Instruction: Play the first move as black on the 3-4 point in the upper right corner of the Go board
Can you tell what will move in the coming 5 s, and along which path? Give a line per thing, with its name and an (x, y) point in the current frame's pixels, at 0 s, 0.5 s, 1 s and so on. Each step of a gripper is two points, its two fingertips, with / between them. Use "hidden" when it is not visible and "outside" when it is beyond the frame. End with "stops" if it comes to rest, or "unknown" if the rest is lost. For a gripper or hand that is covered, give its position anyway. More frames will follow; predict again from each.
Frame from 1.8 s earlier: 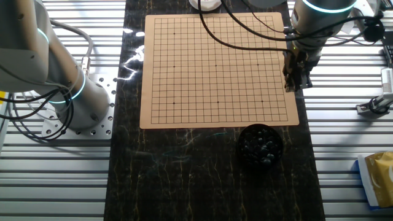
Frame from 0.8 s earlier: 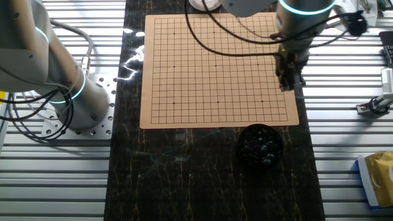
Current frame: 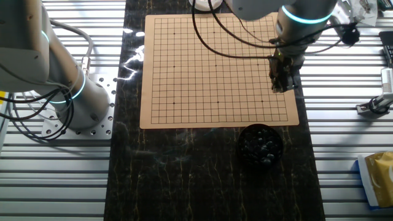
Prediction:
black Go stone: (274, 90) (271, 93) (268, 97) (269, 99) (271, 101) stops
gripper: (274, 90)/(275, 91) (268, 95)/(268, 96) (267, 98)/(268, 99) (270, 102)/(271, 103) (273, 103)/(274, 104) stops

